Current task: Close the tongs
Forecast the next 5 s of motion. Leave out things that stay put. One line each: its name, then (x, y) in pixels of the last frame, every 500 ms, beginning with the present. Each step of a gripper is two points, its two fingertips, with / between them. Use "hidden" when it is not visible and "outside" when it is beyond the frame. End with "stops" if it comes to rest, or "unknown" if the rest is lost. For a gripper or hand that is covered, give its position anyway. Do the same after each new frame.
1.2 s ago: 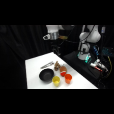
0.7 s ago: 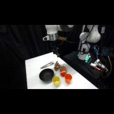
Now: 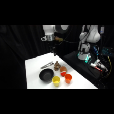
gripper: (52, 53)/(55, 56) (50, 53)/(52, 55) (48, 55)/(50, 59) (46, 59)/(48, 62) (45, 60)/(47, 63) (46, 62)/(48, 65) (46, 64)/(48, 67) (46, 66)/(47, 67) (46, 66)/(47, 67) (45, 64)/(47, 67) (45, 62)/(47, 65)

